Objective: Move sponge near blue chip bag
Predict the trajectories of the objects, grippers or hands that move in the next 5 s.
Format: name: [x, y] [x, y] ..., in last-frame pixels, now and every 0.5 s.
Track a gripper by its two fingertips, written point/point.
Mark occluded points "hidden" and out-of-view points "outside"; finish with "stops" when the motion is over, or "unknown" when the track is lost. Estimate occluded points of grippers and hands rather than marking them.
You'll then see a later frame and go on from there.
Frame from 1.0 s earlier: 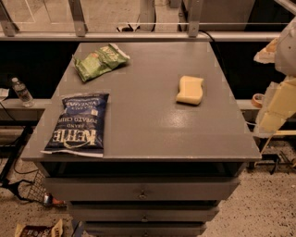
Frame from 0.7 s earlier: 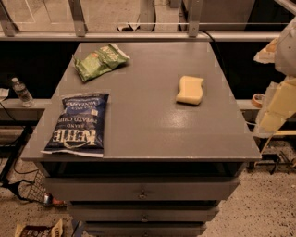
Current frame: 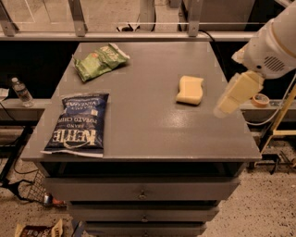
yellow sponge: [190, 90] [190, 90] [190, 90] [190, 90] [190, 90] [190, 90] [188, 88] [184, 81] [178, 68] [169, 70] [149, 84]
robot gripper with yellow fingers: [218, 114]/[234, 57] [195, 108]/[217, 63] [190, 107]/[213, 68] [188, 107]/[210, 71] [184, 108]/[203, 75] [182, 110]/[198, 77] [183, 105]/[195, 79] [184, 96]/[192, 76] [181, 85]/[189, 62] [174, 88]/[181, 64] [156, 101]/[160, 77]

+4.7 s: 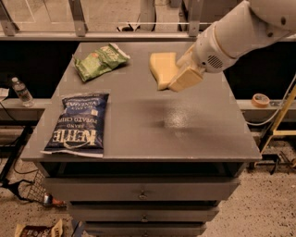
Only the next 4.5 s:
yellow sponge: [166, 71] [140, 91] [114, 112] [115, 113] [114, 112] [117, 115] [121, 120] stops
robot gripper with yellow fingers: [172, 88]/[178, 64] [148, 107]/[151, 83] [123, 126]/[123, 101] [124, 127]/[124, 103] [124, 127]/[123, 101] [125, 134]/[125, 92] [130, 141]/[127, 83] [142, 137]/[137, 80] [180, 125]/[176, 69] [219, 116]/[218, 58]

